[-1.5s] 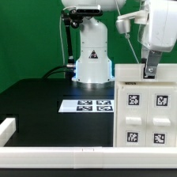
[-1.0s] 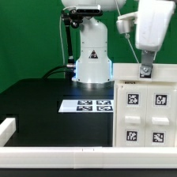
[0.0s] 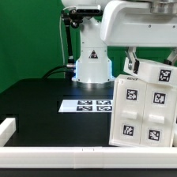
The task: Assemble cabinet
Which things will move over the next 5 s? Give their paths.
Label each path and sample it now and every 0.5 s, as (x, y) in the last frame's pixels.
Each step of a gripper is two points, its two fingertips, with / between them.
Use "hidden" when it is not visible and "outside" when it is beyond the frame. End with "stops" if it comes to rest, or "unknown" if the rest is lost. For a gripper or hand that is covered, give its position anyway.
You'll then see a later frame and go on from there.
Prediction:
white cabinet top block: (152, 72) (150, 72) (148, 72) (147, 72) (146, 73) (144, 74) (147, 76) stops
white cabinet body: (144, 112) (144, 112) (144, 113) (143, 113) (143, 114) (143, 115) stops
white cabinet door with handle: (130, 113) (129, 112) (128, 111) (126, 113) (124, 115) (121, 118) (116, 118) (114, 119) stops
white cabinet door with handle: (157, 116) (156, 117) (155, 117) (153, 119) (150, 123) (152, 124) (157, 124) (155, 123) stops
gripper: (137, 70)/(164, 69) (137, 68)/(166, 70) (137, 68)/(165, 71) (136, 67)/(157, 72) (139, 69)/(152, 74) (145, 72)/(144, 74) (153, 72)/(142, 75) (155, 74)/(143, 75) (153, 61)/(151, 60) (148, 63)/(162, 59) (148, 61)/outside

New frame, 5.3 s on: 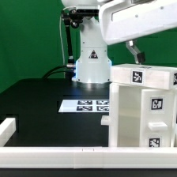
gripper: (144, 62)/outside (147, 56)/outside (141, 63)/(167, 58) (141, 66)/(161, 60) (138, 76)/(158, 70) (136, 77)/(157, 72) (132, 76)/(162, 74) (130, 75)/(161, 75) (135, 73)/(153, 76) (137, 73)/(148, 77) (145, 72)/(141, 76)

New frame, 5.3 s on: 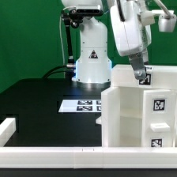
gripper: (145, 72)/(142, 77) (145, 57)/(158, 60) (138, 59)/(167, 59) (141, 57)/outside (148, 60)/outside (148, 62)/(172, 56) (151, 65)/(157, 59) (153, 69)/(150, 64) (151, 77)/(149, 71) (146, 78)/(147, 73) (141, 77)/(152, 73)

